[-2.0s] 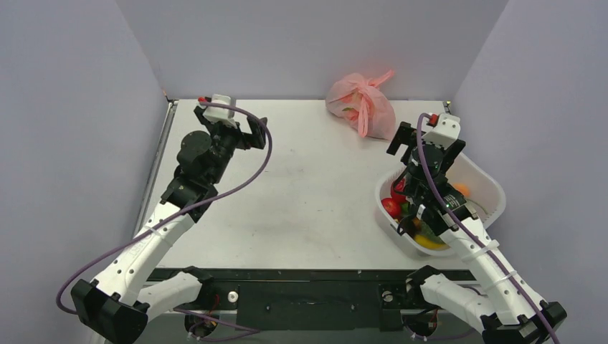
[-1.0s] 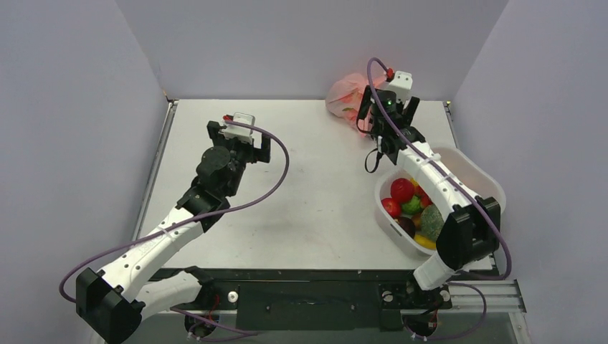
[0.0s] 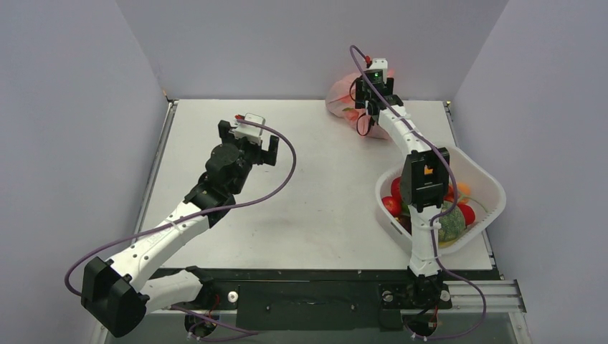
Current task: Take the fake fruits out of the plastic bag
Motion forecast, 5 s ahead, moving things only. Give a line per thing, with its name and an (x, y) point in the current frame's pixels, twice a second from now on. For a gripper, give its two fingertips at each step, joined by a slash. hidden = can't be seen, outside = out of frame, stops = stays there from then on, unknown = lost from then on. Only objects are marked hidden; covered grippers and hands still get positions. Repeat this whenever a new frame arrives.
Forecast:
pink plastic bag: (361, 105) (361, 105) (360, 106) (350, 117) (319, 162) (307, 196) (309, 200) (314, 203) (314, 200) (313, 197) (310, 197)
robot's left gripper: (242, 126)/(275, 137) (245, 129)/(278, 140) (250, 131)/(282, 143) (254, 133)/(284, 145) (255, 133)/(284, 145) (257, 138)/(281, 143) (288, 164)/(310, 182) (307, 189)/(312, 195) (309, 188)/(310, 189) (307, 184)/(309, 185) (298, 177)/(299, 178)
robot's right gripper: (364, 103)/(382, 103) (358, 104)/(379, 102) (363, 106)/(386, 107) (355, 113)/(357, 113) (324, 177)/(326, 177) (325, 206)/(327, 206) (328, 210)/(330, 209) (329, 212)/(331, 211) (327, 204)/(342, 200) (317, 190)/(337, 185) (329, 190)/(331, 190)

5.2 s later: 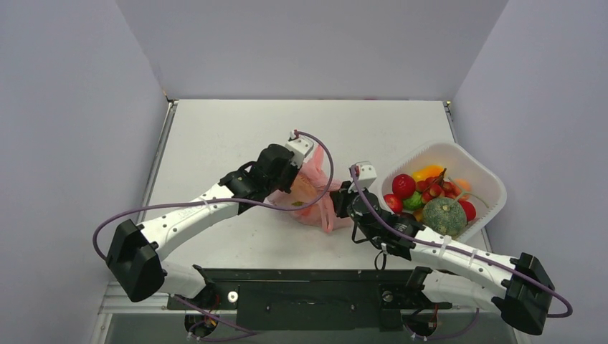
pink plastic bag: (310, 197) (307, 195) (306, 194) (305, 194) (305, 194) (305, 195) (302, 194) (298, 192) (300, 193) (304, 196) (308, 197)
robot's left gripper: (291, 172)/(292, 174) (280, 164)/(282, 165) (279, 164)/(281, 165) (279, 164)/(280, 165) (279, 164)/(280, 165) (274, 161)/(276, 162) (272, 160)/(274, 161) (272, 160)/(274, 161) (272, 160)/(274, 161) (271, 158)/(285, 166) (282, 156)/(303, 176)
robot's right gripper: (331, 193)/(333, 193) (337, 204)/(339, 204) (332, 200)/(344, 197) (321, 188)/(335, 183) (323, 190)/(326, 188) (337, 209)/(338, 208) (338, 209)/(344, 208) (314, 192)/(328, 187) (315, 201)/(323, 197) (338, 207)/(340, 207) (336, 208)/(338, 207)

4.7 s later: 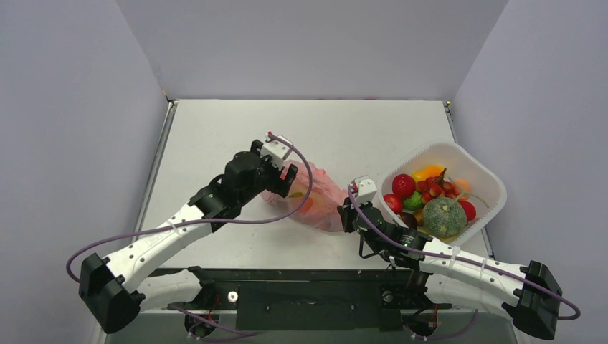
pink plastic bag: (306, 197) (310, 198) (309, 199) (309, 200) (308, 200) (296, 195) stops
robot's left gripper: (273, 158)/(295, 174) (291, 165)/(311, 184) (296, 168)/(314, 187) (297, 172)/(312, 188) (301, 179)/(303, 180) (267, 156)/(268, 156) (242, 146)/(244, 147) (251, 149)/(253, 150) (252, 150)/(254, 150) (253, 150)/(255, 151) (250, 156)/(251, 157)
robot's right gripper: (338, 208)/(340, 207) (335, 208)/(337, 207) (326, 212)/(328, 211) (320, 214)/(322, 213) (318, 212)/(320, 211) (328, 206)/(330, 205) (339, 203)/(341, 203) (333, 191)/(346, 188) (322, 163)/(350, 162) (342, 172)/(344, 172) (347, 172)/(349, 172)

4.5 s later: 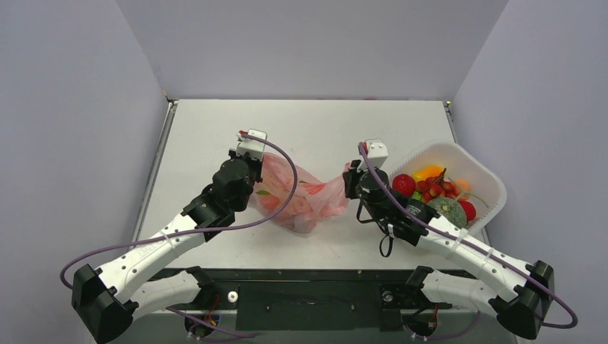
pink plastic bag: (296, 194) (295, 193) (294, 192) (294, 191) (296, 194) (296, 195) (291, 187) (281, 178) (289, 168) (295, 174) (295, 176)
yellow fake fruit: hidden hidden hidden hidden hidden hidden hidden hidden (286, 163) (286, 176) (287, 177)
robot's left gripper: (253, 150)/(255, 151) (248, 159)/(250, 159) (235, 193)/(236, 193) (230, 187)/(252, 189) (293, 183)/(311, 200) (294, 174)/(310, 191) (301, 179)/(302, 181) (210, 124)/(213, 124) (234, 150)/(236, 150) (251, 188)/(253, 188) (259, 192)/(260, 193)
robot's right gripper: (344, 174)/(346, 173) (347, 171)/(349, 171) (333, 130)/(335, 130) (326, 133)/(328, 132) (330, 137)/(332, 136) (333, 142)/(335, 141) (335, 142)/(337, 141) (335, 100)/(337, 100) (329, 81)/(331, 81) (347, 122)/(373, 123) (343, 146)/(367, 153)

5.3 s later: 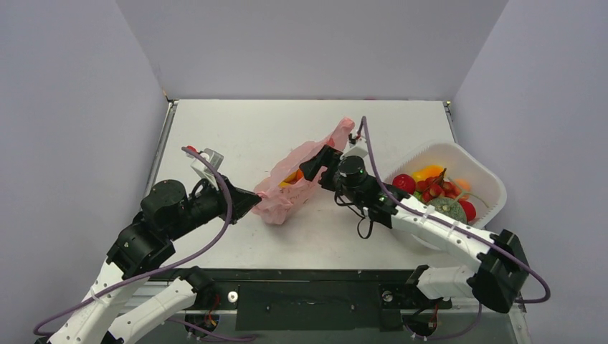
pink plastic bag: (297, 177) (294, 178) (291, 180) (289, 181) (289, 181) (286, 179) (283, 180) (283, 181) (285, 181) (289, 182) (292, 182)
yellow fake fruit: (289, 179) (286, 177) (280, 184) (275, 190) (275, 191) (279, 186) (282, 181) hidden hidden hidden hidden
robot's left gripper: (260, 195)/(262, 195) (255, 192)/(256, 193) (233, 162)/(241, 165) (234, 147)/(266, 160) (259, 138)/(289, 144) (280, 169)/(283, 169) (235, 134)/(237, 134) (232, 136)/(258, 137) (224, 160)/(250, 164) (247, 196)/(266, 191) (264, 201)/(273, 199)
robot's right gripper: (301, 166)/(321, 174) (298, 181)/(299, 181) (295, 176)/(297, 176) (297, 177)/(298, 178) (298, 179)/(300, 179) (301, 181)/(303, 181) (333, 201)/(335, 201) (335, 203)/(338, 203) (329, 182)/(353, 176) (288, 198)/(311, 180) (303, 186)/(321, 177)

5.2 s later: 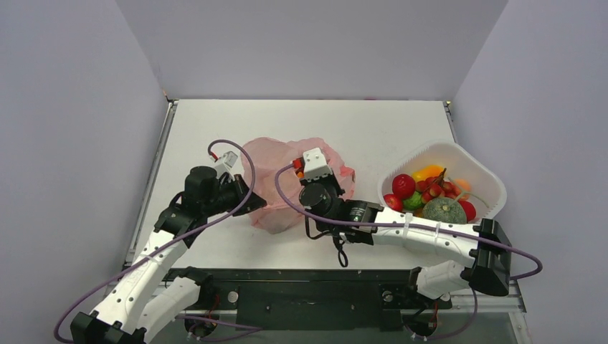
pink plastic bag: (294, 182) (300, 183) (306, 184) (311, 185) (315, 188) (316, 194) (318, 204) (315, 209) (314, 212) (309, 208) (305, 206)
yellow fake fruit: hidden hidden (296, 178) (298, 183) (300, 192) (301, 202) (295, 203) (293, 205) hidden hidden hidden
orange-red fake fruit: (302, 175) (305, 176) (307, 177) (308, 180) (310, 185) (309, 192) (311, 195) (310, 199) hidden (309, 201) hidden
dark purple fake fruit: hidden hidden (314, 164) (316, 166) (318, 169) (321, 172) (322, 187) hidden hidden hidden hidden
robot's left gripper: (264, 201)/(266, 201) (257, 216)/(259, 216) (264, 219)/(270, 218) (255, 189)/(274, 193) (256, 194)/(277, 193) (261, 176)/(285, 177) (273, 209)/(297, 217) (279, 217)/(284, 218) (285, 223)/(287, 224) stops
robot's right gripper: (322, 171)/(325, 170) (368, 119)/(370, 119) (337, 139)/(360, 134) (342, 162)/(351, 160) (322, 176)/(325, 175) (293, 218)/(295, 217) (293, 216)/(296, 214) (308, 229)/(312, 228) (317, 233)/(323, 231) (304, 198)/(327, 194) (300, 199)/(313, 196)

